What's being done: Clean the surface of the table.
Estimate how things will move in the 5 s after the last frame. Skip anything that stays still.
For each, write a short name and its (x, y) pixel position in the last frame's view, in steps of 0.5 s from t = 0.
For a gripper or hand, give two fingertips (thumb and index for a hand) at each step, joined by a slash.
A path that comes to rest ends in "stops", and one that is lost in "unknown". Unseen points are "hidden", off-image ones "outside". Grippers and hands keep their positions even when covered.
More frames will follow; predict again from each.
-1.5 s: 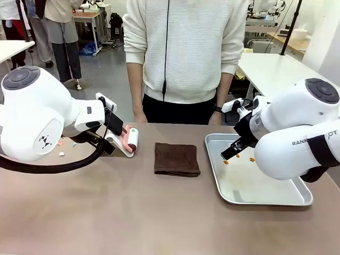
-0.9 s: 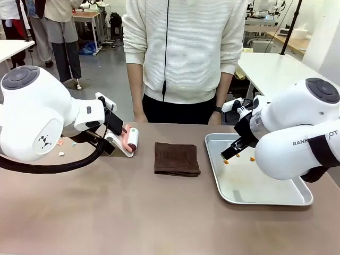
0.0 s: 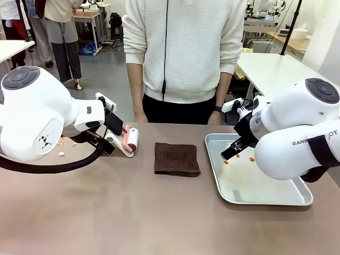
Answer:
robot's left gripper: (111, 154)/(92, 142) (112, 155)/(93, 143) (117, 164)/(97, 159) (53, 107)/(43, 120) outside outside/(1, 112) outside/(0, 111) outside (29, 70)/(20, 93) (80, 87)/(62, 102) (98, 105)/(77, 115)
robot's right gripper: (240, 144)/(223, 156) (240, 146)/(223, 157) (241, 159)/(224, 159) (282, 138)/(274, 121) outside outside outside outside (319, 122)/(314, 103) (245, 132)/(230, 119) (213, 154)/(193, 141)

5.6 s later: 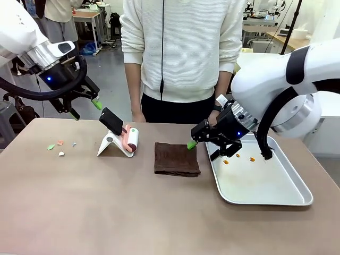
pink lint roller with black handle: (121, 131) (121, 131) (121, 131) (121, 131) (121, 131) (121, 131) (121, 131) (122, 130) (123, 129) (126, 123) (115, 118)
brown cloth: (176, 159) (176, 159) (176, 159) (176, 159) (176, 159) (176, 159) (176, 159) (177, 159) (176, 159) (177, 156) (186, 154)
robot's left gripper: (101, 109)/(81, 119) (102, 111)/(82, 121) (111, 112)/(94, 123) (118, 110)/(101, 122) (122, 112)/(105, 124) (122, 116)/(111, 124) (119, 121)/(114, 124) (118, 121)/(113, 123) (117, 121)/(113, 123) (122, 113)/(118, 116) (114, 104)/(112, 108)
robot's right gripper: (210, 160)/(189, 148) (207, 159)/(187, 147) (198, 153)/(176, 144) (199, 158)/(177, 151) (199, 159)/(178, 155) (194, 161)/(179, 158) (189, 159)/(182, 158) (186, 158)/(182, 157) (185, 158)/(183, 157) (183, 152)/(181, 151) (179, 136)/(177, 134)

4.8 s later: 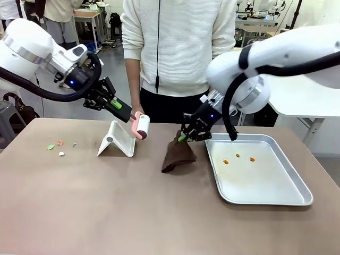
pink lint roller with black handle: (128, 118) (94, 117) (57, 125) (17, 139) (1, 136) (1, 134) stops
brown cloth: (178, 152) (198, 157) (237, 157) (289, 153) (317, 155) stops
hand on the left: (143, 119)/(139, 124) (143, 119)/(140, 123) (144, 120)/(140, 124) (144, 121)/(140, 125) (144, 122)/(140, 126) (145, 123)/(141, 127) (146, 122)/(142, 126) (118, 102)/(99, 102) (108, 99)/(86, 99) (105, 102)/(82, 104) (102, 105)/(79, 109)
robot's left gripper: (121, 109)/(118, 113) (89, 103)/(88, 108) (22, 121)/(24, 127) outside outside outside outside outside outside outside outside
robot's right gripper: (182, 144)/(180, 142) (191, 137)/(190, 134) (237, 154)/(236, 151) (302, 137)/(303, 134) (331, 148)/(332, 145) stops

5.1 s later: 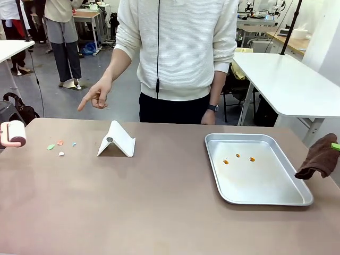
pink lint roller with black handle: (4, 134) (11, 139) (13, 145) (19, 149) (31, 146) (43, 143) (58, 139) (66, 131) (33, 115) (2, 127) (3, 150)
green paper scrap: (50, 147) (50, 147) (50, 147) (52, 145) (56, 141) (59, 138) (72, 133) hidden (55, 101) (14, 116) (19, 137)
orange paper scrap: (60, 143) (60, 143) (60, 143) (60, 143) hidden hidden (71, 132) (80, 123) (57, 103) (2, 108) (7, 130)
hand on the left: (101, 105)/(79, 110) (101, 105)/(78, 110) (100, 106)/(77, 111) (104, 109)/(84, 114) (116, 115)/(103, 120) (128, 121)/(122, 126) (123, 123)/(119, 129) (123, 125)/(119, 130) (120, 123)/(116, 128) (129, 122)/(125, 127) (137, 123)/(132, 128)
hand on the right: (202, 124)/(206, 130) (201, 124)/(205, 129) (200, 124)/(204, 129) (198, 124)/(202, 128) (195, 123)/(199, 128) (191, 123)/(196, 127) (195, 123)/(199, 127) (196, 124)/(200, 129) (193, 124)/(197, 128) (192, 123)/(196, 126) (199, 123)/(203, 126)
robot's left gripper: outside outside outside outside (6, 145)/(4, 150) (29, 140)/(26, 145) (46, 135)/(44, 140) (58, 129)/(56, 134) (11, 111)/(13, 117) outside outside

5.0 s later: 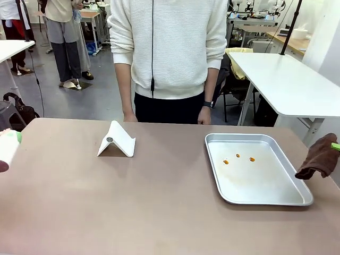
brown cloth: (319, 157) (319, 157) (319, 157) (319, 157) (294, 147) (277, 145) (278, 156) (263, 159) (249, 162) (237, 165) (236, 165)
robot's right gripper: (329, 149)/(331, 146) (329, 149)/(331, 146) (329, 149)/(331, 146) (329, 149)/(330, 146) (294, 134)/(294, 131) (281, 138)/(280, 136) (278, 151)/(275, 150) (253, 155)/(252, 153) (238, 158)/(237, 156) (226, 162)/(225, 160) (225, 164)/(223, 163)

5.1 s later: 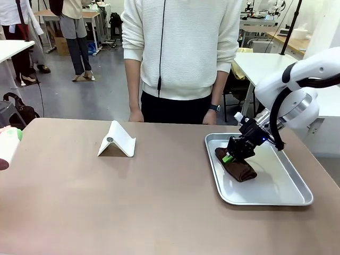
pink lint roller with black handle: (4, 148) (4, 148) (4, 148) (4, 148) (4, 148) (4, 148) (4, 148) (4, 148) (4, 147) (7, 140) (16, 124)
brown cloth: (236, 165) (243, 160) (255, 159) (262, 156) (272, 144) (299, 144) (306, 146) (305, 147) (304, 147) (295, 141) (270, 126)
green paper scrap: (19, 134) (19, 134) (19, 134) (19, 134) (19, 134) (19, 134) (19, 134) (19, 134) (19, 134) (27, 126) (51, 110)
orange paper scrap: (7, 127) (7, 127) (7, 127) (7, 127) (7, 127) (7, 127) (7, 127) (7, 127) (7, 127) (15, 119) (40, 103)
robot's left gripper: outside outside outside outside outside outside outside outside outside outside (10, 109)/(12, 116)
robot's right gripper: (226, 163)/(224, 162) (234, 157)/(232, 156) (250, 156)/(248, 155) (256, 148)/(255, 145) (276, 131)/(277, 128) (310, 132)/(312, 128) (310, 135)/(312, 131) (310, 135)/(312, 131) (310, 135)/(312, 131) (303, 132)/(304, 129) (242, 108)/(243, 104)

